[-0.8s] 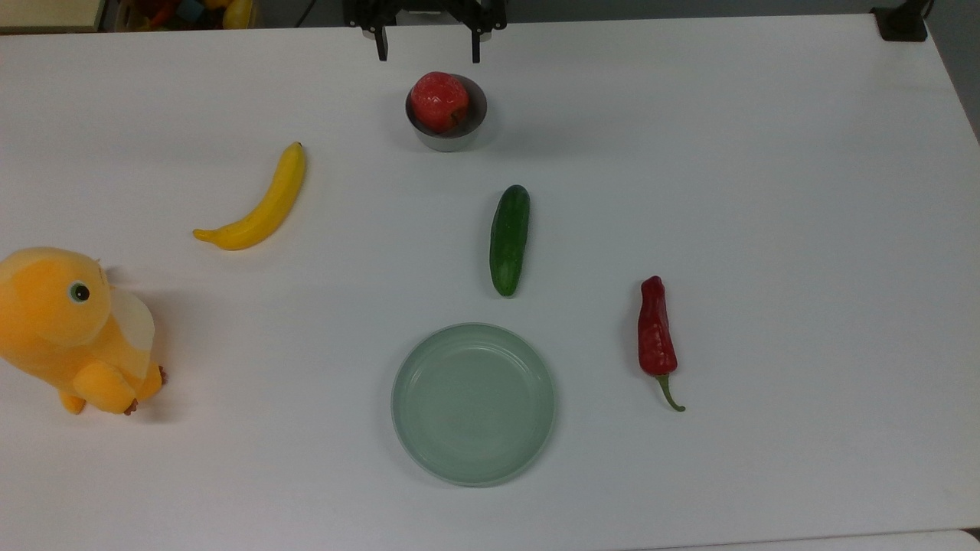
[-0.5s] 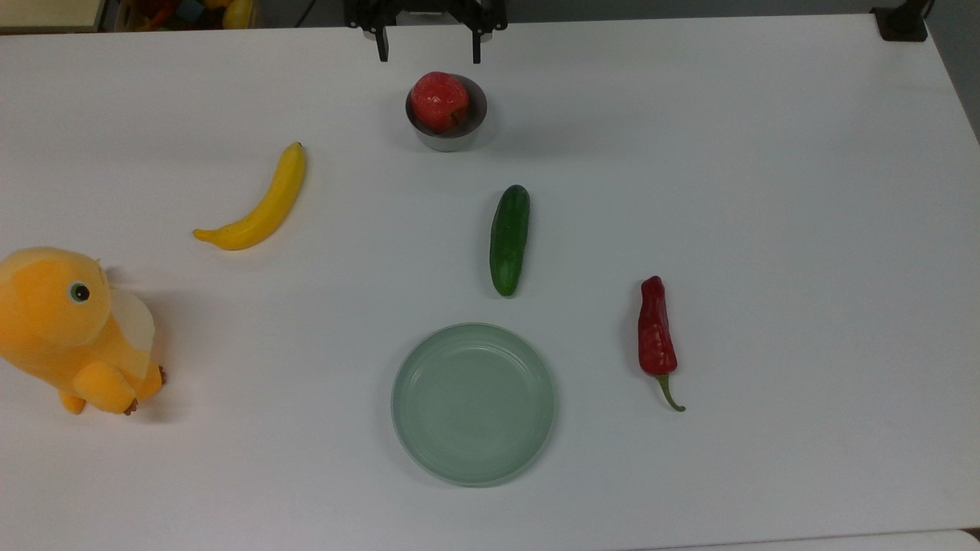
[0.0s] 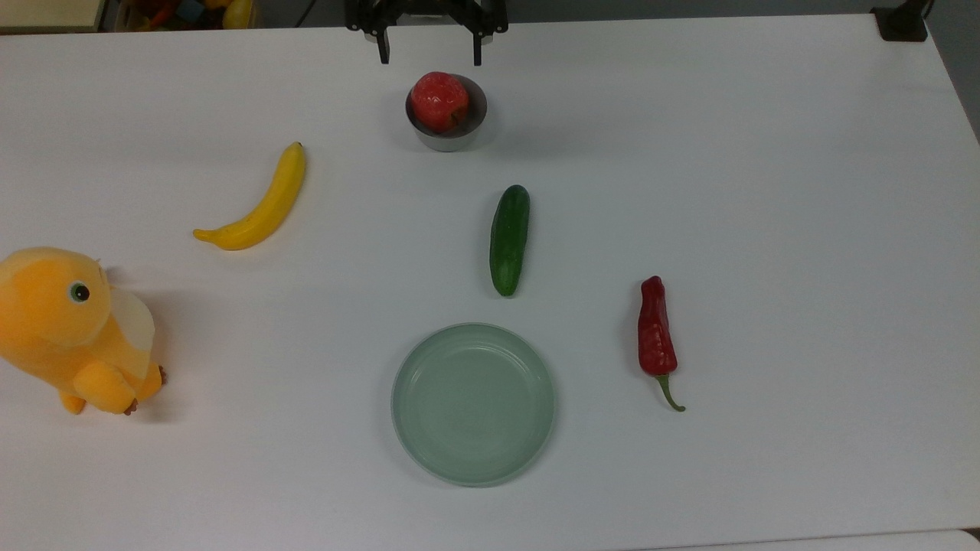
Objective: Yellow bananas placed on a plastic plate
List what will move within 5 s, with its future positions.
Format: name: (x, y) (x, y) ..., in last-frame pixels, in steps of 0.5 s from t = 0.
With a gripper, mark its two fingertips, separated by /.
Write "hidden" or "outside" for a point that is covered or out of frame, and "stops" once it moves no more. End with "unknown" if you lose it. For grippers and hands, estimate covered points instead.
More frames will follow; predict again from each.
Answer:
gripper: (388, 58)/(472, 59) (413, 86)/(495, 84) (439, 143)/(516, 141) (465, 179)/(536, 181) (472, 192)/(539, 194) (400, 193)/(466, 204) (277, 179)/(339, 199) (247, 184)/(306, 205) (244, 191)/(302, 212) (261, 210)/(291, 220) (264, 216)/(283, 223)

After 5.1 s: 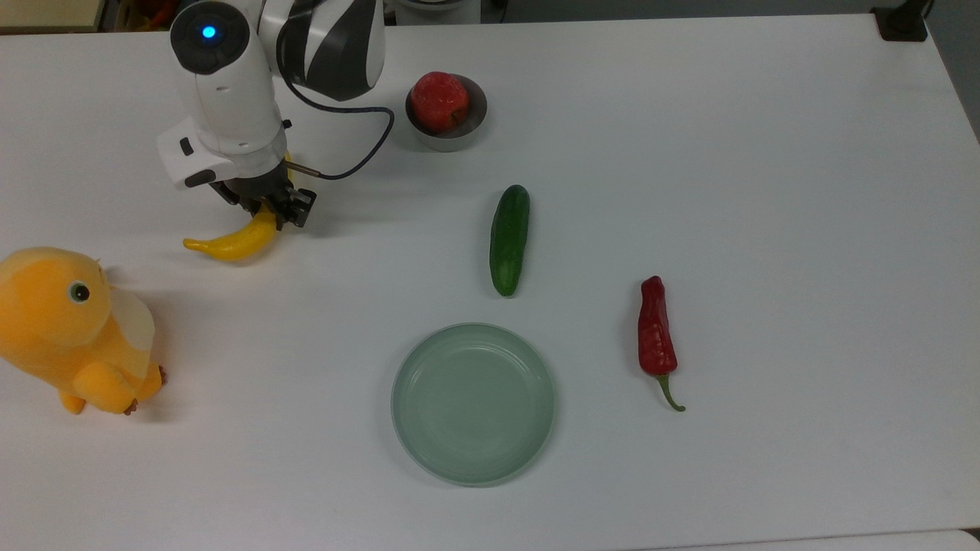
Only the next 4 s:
yellow banana: (260, 219) (315, 258) (390, 323) (452, 371) (478, 390) (485, 424) stops
gripper: (263, 220)/(283, 227) (320, 258)/(343, 265) (386, 322)/(409, 328) (458, 382)/(482, 387) (464, 382)/(504, 389) (444, 369)/(520, 382) (415, 207)/(497, 216) (397, 71)/(479, 78) (403, 103)/(480, 108)

